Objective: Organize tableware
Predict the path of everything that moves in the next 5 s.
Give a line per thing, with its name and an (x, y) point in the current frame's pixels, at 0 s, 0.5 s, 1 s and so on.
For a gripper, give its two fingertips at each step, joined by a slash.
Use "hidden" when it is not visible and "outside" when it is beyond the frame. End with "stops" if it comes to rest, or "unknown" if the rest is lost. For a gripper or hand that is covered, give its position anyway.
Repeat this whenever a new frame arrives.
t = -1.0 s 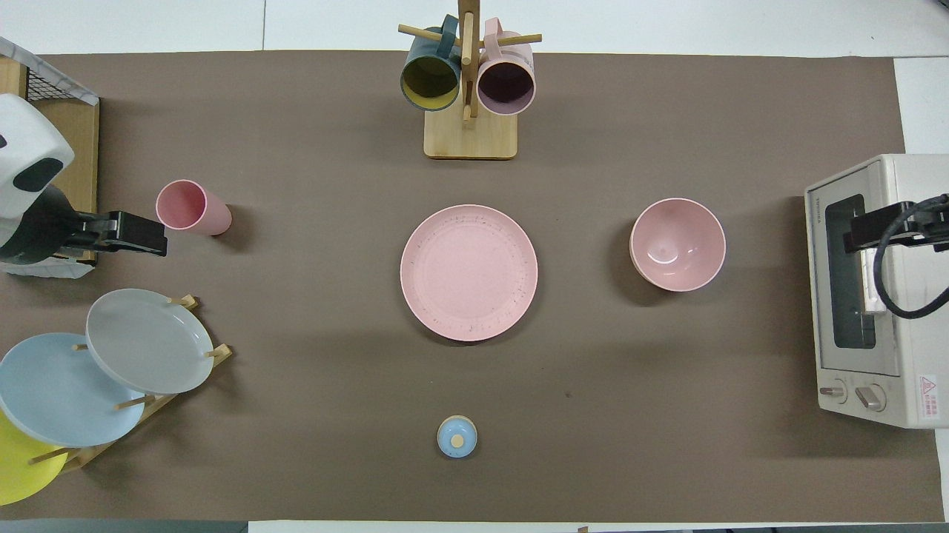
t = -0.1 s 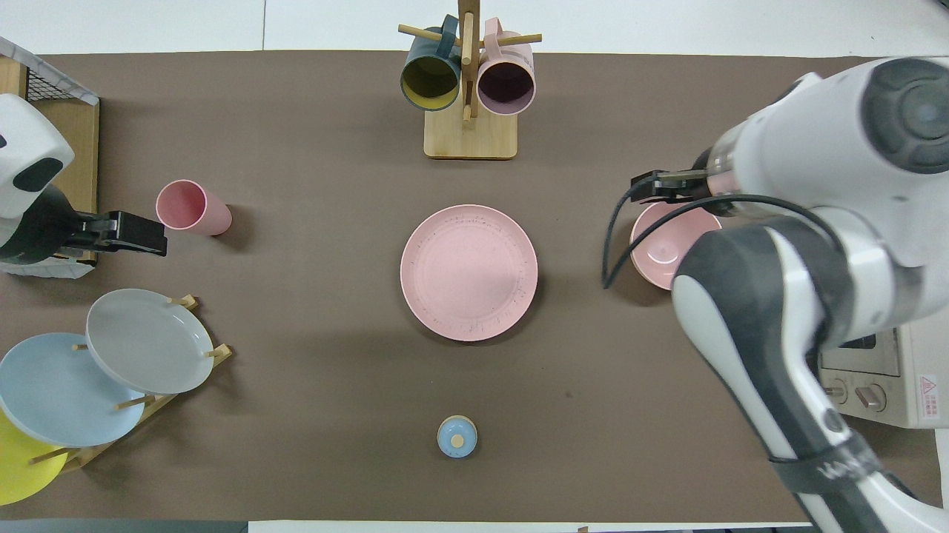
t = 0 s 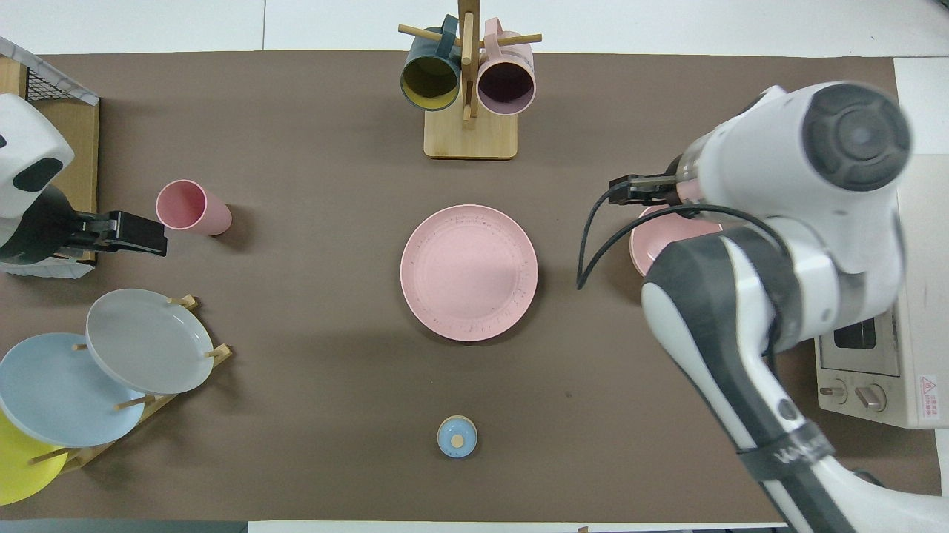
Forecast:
pink bowl: (678, 244) (678, 244) (678, 244) (675, 238) (540, 242) (487, 258) (472, 269) stops
pink cup: (193, 207) (193, 207) (193, 207) (193, 207) (193, 207) (193, 207) (193, 207) (188, 203) (191, 188) (341, 221) hidden
robot's left gripper: (157, 244)/(77, 246) (157, 244)/(77, 246) (157, 245)/(79, 247) (159, 238)/(80, 240) (211, 192)/(147, 195) (219, 177)/(162, 182) (230, 189)/(176, 194) (213, 193)/(201, 194) (203, 175)/(200, 175) (374, 191)/(371, 193) (473, 235)/(470, 237)
robot's right gripper: (691, 196)/(625, 197) (651, 245)/(597, 248) (635, 262)/(621, 264) (627, 247)/(624, 248) (486, 246)/(483, 246) (442, 254)/(439, 254) (432, 266)/(426, 265) (488, 232)/(435, 225) (782, 184)/(700, 182) (892, 245)/(810, 245) (890, 241)/(809, 241)

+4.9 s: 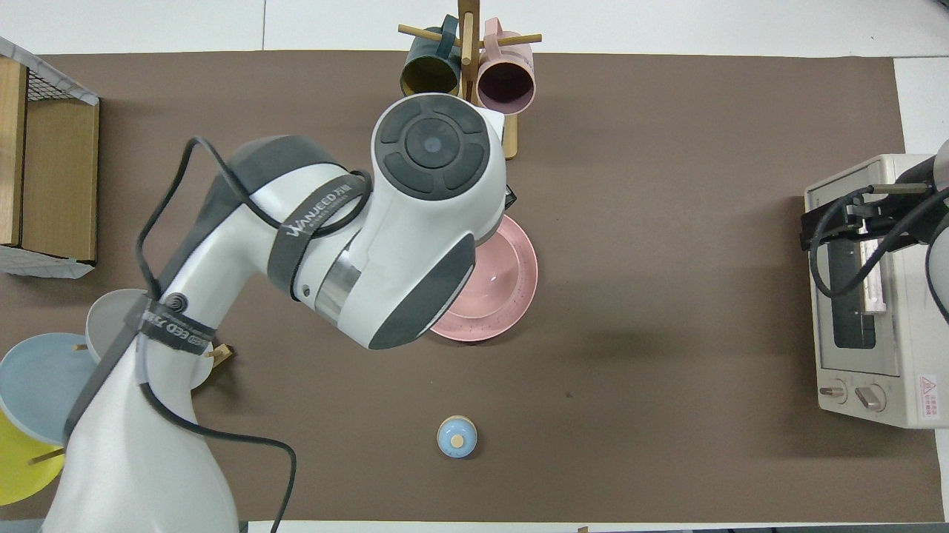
robot's left gripper: (468, 229)/(465, 231) (480, 246)/(477, 248) (484, 251)/(482, 253) (489, 246)/(478, 255) (467, 204)/(416, 240) (260, 174)/(185, 202) (140, 223)/(58, 227) (161, 229)/(84, 235) (159, 224)/(79, 230) (163, 246)/(83, 252) (159, 247)/(79, 253)
robot's right gripper: (888, 241)/(807, 241) (882, 240)/(801, 241) (912, 242)/(829, 242) (944, 246)/(859, 243) (938, 245)/(853, 244) (937, 246)/(852, 245) (932, 246)/(847, 246) (919, 245)/(834, 247) stops

